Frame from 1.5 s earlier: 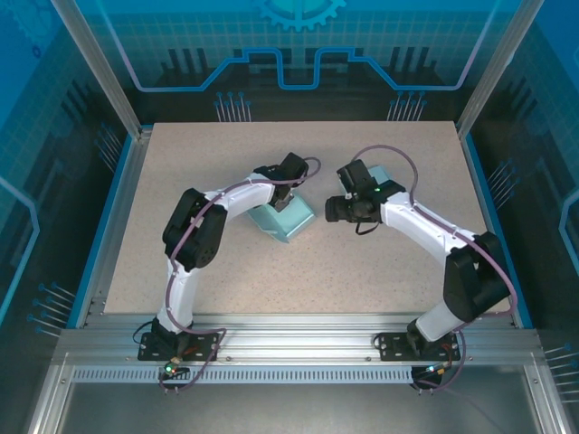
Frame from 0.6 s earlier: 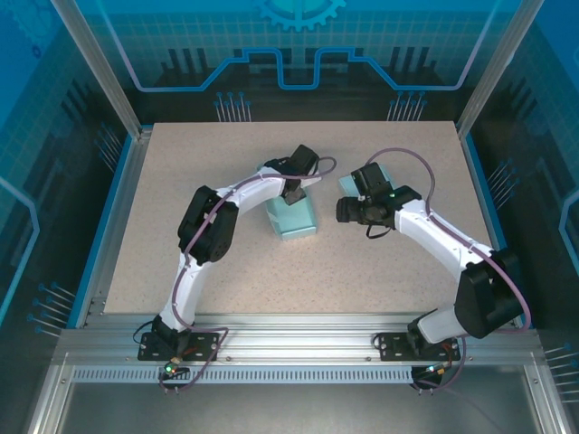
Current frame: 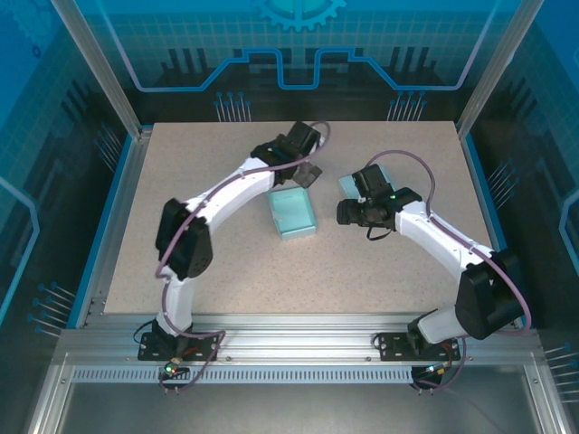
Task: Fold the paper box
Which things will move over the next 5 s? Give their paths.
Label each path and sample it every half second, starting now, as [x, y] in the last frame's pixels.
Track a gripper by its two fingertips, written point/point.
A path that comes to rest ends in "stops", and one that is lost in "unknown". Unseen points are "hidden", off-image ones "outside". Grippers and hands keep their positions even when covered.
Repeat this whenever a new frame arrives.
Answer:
robot's left gripper: [284, 150]/[308, 171] [237, 180]/[269, 182] [259, 194]/[270, 194] [274, 179]/[275, 179] [292, 181]/[292, 184] [299, 185]/[300, 193] [283, 158]/[292, 184] [229, 192]/[256, 203] [244, 187]/[266, 195] [255, 182]/[267, 186] [251, 185]/[269, 192]
robot's right gripper: [344, 215]/[367, 216] [340, 217]/[363, 216] [339, 217]/[362, 217] [339, 217]/[363, 216] [342, 211]/[366, 211] [344, 206]/[364, 204] [340, 204]/[361, 200] [329, 194]/[349, 188] [318, 188]/[334, 182] [317, 186]/[326, 183] [318, 184]/[323, 183]

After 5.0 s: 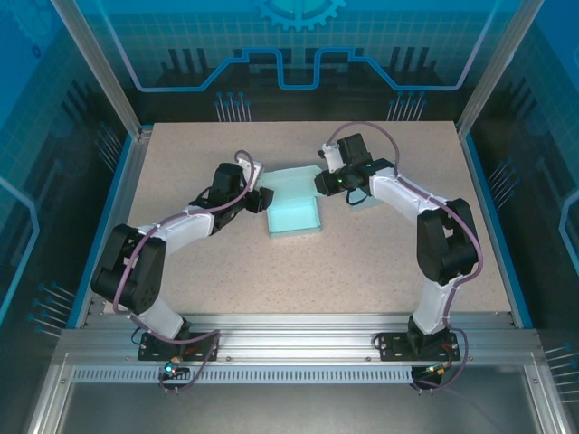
light teal paper box: [293, 202] [293, 199] [294, 196] [293, 190] [296, 193] [299, 194] [295, 204] [291, 212] [290, 216] stops
robot's left gripper: [251, 185]/[269, 192] [261, 186]/[265, 188] [269, 189]/[271, 189] [269, 179]/[272, 179] [272, 185]/[274, 185] [274, 193]/[276, 193] [271, 206]/[281, 206] [266, 224]/[285, 228] [247, 215]/[272, 221] [269, 178]/[283, 180] [286, 204]/[292, 204]
robot's right gripper: [318, 184]/[323, 183] [318, 184]/[321, 183] [318, 184]/[320, 184] [316, 177]/[317, 177] [316, 179]/[317, 179] [317, 186]/[318, 186] [316, 194]/[316, 194] [310, 201]/[311, 201] [311, 203]/[312, 203] [312, 219]/[316, 218] [310, 232]/[326, 226]

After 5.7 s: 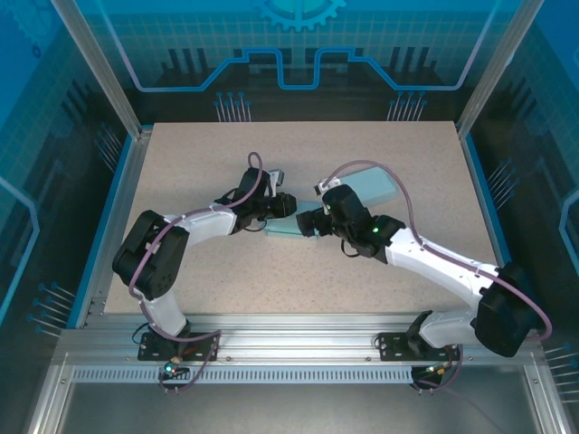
robot's left gripper: [289, 205]/[295, 205] [287, 210]/[293, 210] [285, 211]/[291, 211] [267, 205]/[275, 205] [222, 196]/[236, 193] [201, 205]/[228, 195] [199, 206]/[226, 195] [193, 206]/[221, 195] [198, 206]/[226, 196] [222, 197]/[245, 197] [245, 190]/[260, 198]
robot's right gripper: [304, 215]/[336, 204] [310, 217]/[335, 211] [313, 223]/[327, 222] [311, 223]/[328, 220] [292, 240]/[302, 223] [294, 247]/[300, 227] [293, 234]/[294, 229] [291, 228]/[291, 227] [296, 227]/[297, 226] [301, 226]/[303, 222] [301, 219]/[304, 211]

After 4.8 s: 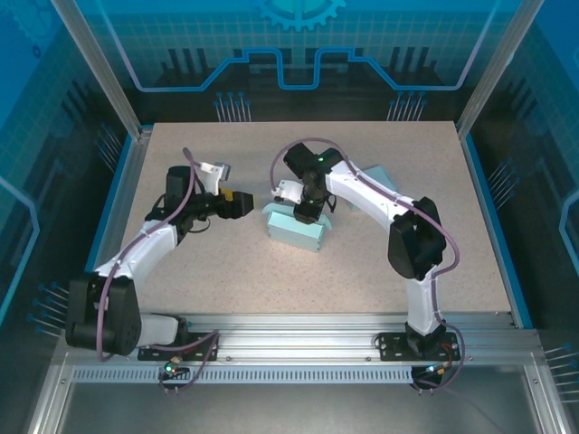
light teal paper box: [297, 228] [294, 226] [294, 226] [294, 226] [293, 225] [294, 224] [298, 220] [301, 215] stops
robot's left gripper: [237, 194]/[255, 198] [248, 189]/[260, 201] [260, 204]/[267, 214] [262, 205]/[268, 213] [263, 205]/[267, 211] [266, 207]/[266, 207] [271, 205]/[271, 205] stops
robot's right gripper: [304, 220]/[306, 214] [299, 218]/[303, 206] [296, 208]/[305, 193] [339, 202]/[354, 197] [324, 218]/[336, 215] [323, 223]/[326, 223] [325, 217]/[328, 216] [317, 204]/[330, 201] [319, 199]/[334, 193] [325, 194]/[335, 190] [328, 194]/[329, 193]

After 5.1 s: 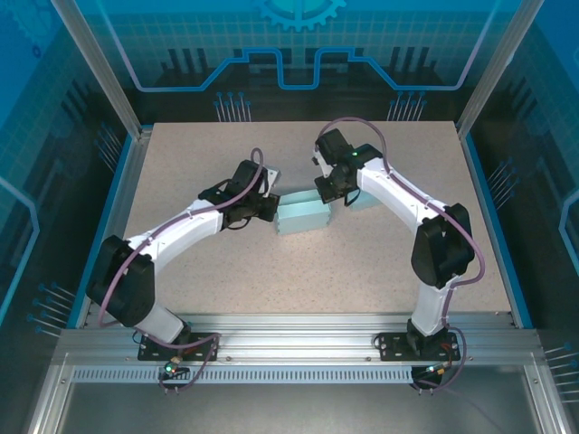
light teal paper box: [302, 212] [303, 211] [302, 212] [302, 228] [300, 216] [298, 209] [296, 208] [289, 216] [284, 221] [279, 222] [276, 224]
robot's left gripper: [274, 204]/[274, 205] [275, 203]/[276, 203] [276, 200]/[276, 200] [275, 214]/[275, 214] [272, 202]/[273, 202] [271, 185]/[272, 185] [270, 192]/[270, 192] [265, 202]/[266, 202] [260, 214]/[266, 215] [252, 219]/[278, 226] [238, 213]/[267, 210]
robot's right gripper: [328, 194]/[329, 193] [327, 193]/[328, 193] [327, 195]/[328, 195] [325, 206]/[325, 206] [322, 194]/[322, 194] [321, 190]/[321, 190] [320, 195]/[320, 195] [315, 210]/[316, 210] [313, 217]/[313, 217] [307, 217]/[308, 217] [305, 217]/[306, 217]

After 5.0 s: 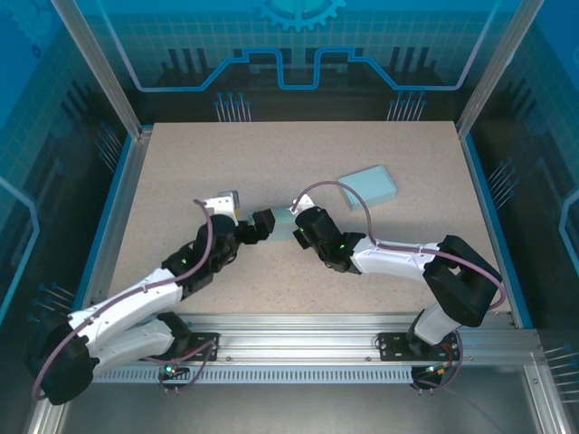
light teal paper box: [276, 224] [276, 224] [275, 220] [274, 218] [275, 216] [277, 211] stops
robot's left gripper: [238, 213]/[268, 210] [233, 220]/[260, 212] [241, 219]/[260, 210] [245, 217]/[258, 209] [248, 215]/[258, 209] [250, 214]/[258, 208] [250, 214]/[258, 208] [250, 216]/[258, 210] [249, 219]/[258, 213] [237, 220]/[254, 208] [237, 214]/[249, 203]
robot's right gripper: [305, 217]/[306, 217] [304, 217]/[305, 217] [302, 215]/[302, 215] [301, 214]/[301, 214] [300, 218]/[304, 216] [304, 204]/[318, 200] [292, 180]/[311, 180] [294, 192]/[306, 194] [296, 193]/[301, 194] stops

